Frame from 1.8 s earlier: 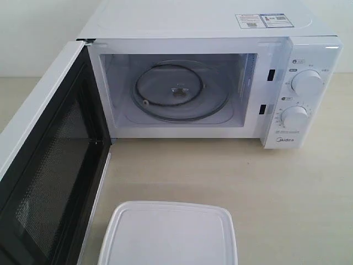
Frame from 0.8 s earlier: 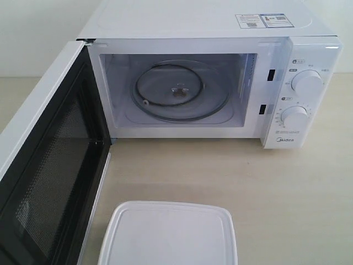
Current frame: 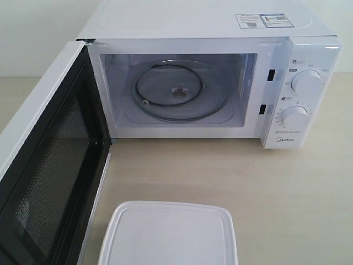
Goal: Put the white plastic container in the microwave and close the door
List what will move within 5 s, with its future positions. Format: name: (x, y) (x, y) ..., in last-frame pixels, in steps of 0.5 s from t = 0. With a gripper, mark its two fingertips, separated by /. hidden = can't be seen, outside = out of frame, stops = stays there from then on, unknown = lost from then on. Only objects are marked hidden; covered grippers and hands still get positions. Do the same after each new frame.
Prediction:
white plastic container: (169, 244) (169, 244) (169, 244) (169, 244) (169, 244) (169, 244) (169, 244) (184, 218) (193, 203) stops
robot's right gripper: outside outside outside (310, 183)/(310, 183) (267, 236)/(284, 244) (229, 247)/(250, 255) (228, 261)/outside (242, 190)/(248, 192) (231, 170)/(253, 177) (197, 214)/(219, 226) (207, 237)/(230, 253)

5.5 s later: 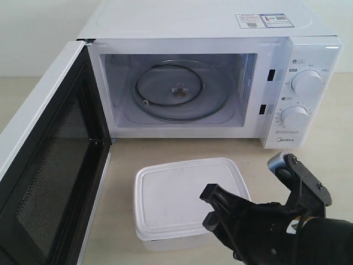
white plastic container: (193, 203) (193, 203) (192, 199) (158, 204) (158, 204) (158, 204) (158, 204) (158, 204) (159, 201) (160, 197) (162, 178)
robot's right gripper: (206, 219)/(226, 237) (190, 223)/(206, 244) (197, 213)/(209, 232) (203, 225)/(203, 225) (197, 199)/(215, 215) (196, 194)/(217, 216) (191, 196)/(211, 218) (177, 201)/(198, 222) (184, 203)/(189, 208) (192, 199)/(196, 203) (208, 177)/(212, 182)

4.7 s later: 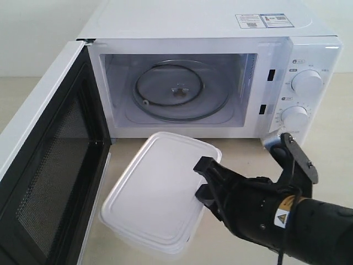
white plastic container: (161, 195) (165, 169) (172, 148) (171, 137) (173, 122) (175, 104) (176, 94) (180, 86) (178, 88) (183, 92) (183, 92)
robot's right gripper: (199, 193)/(203, 197) (210, 166)/(213, 171) (210, 154)/(212, 159) (208, 147)/(210, 152) (196, 135)/(198, 140) (199, 113)/(201, 118) (190, 104)/(191, 109) (194, 90)/(195, 95) (190, 95)/(192, 100) (185, 81)/(189, 96) (172, 85)/(178, 100)

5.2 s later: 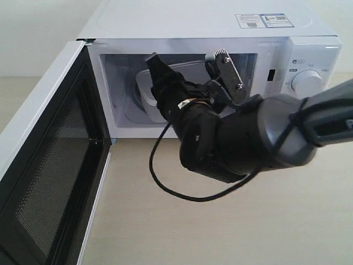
white plastic container: (183, 92) (183, 92) (183, 92) (182, 89) (181, 86) stops
robot's right gripper: (163, 80)/(173, 94) (196, 107)/(196, 107) (187, 111)/(187, 111) (163, 109)/(163, 109) (176, 100)/(176, 100) (172, 96)/(172, 96) (168, 133)/(169, 133) (153, 190)/(153, 190) (163, 160)/(163, 160) outside outside

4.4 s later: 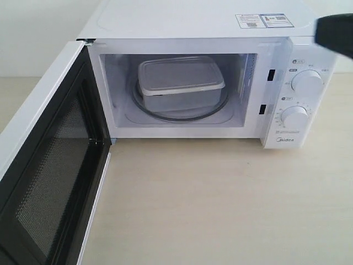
robot's right gripper: (314, 31)/(314, 31) outside outside outside outside outside stops

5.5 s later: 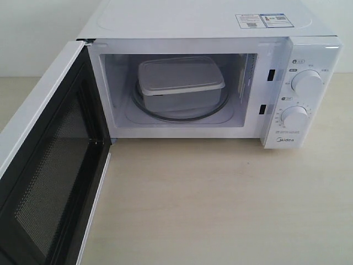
microwave door: (49, 171) (49, 171) (96, 173) (149, 161) (164, 151) (165, 150) (165, 150) (185, 128) (190, 114) stops
robot's left gripper: outside outside (33, 175)/(34, 177) (48, 157)/(49, 159) (44, 128)/(45, 130) (67, 125)/(68, 127) (128, 132)/(129, 133) (161, 109)/(162, 110) (151, 88)/(152, 90) (151, 93)/(152, 94) (145, 81)/(146, 83)

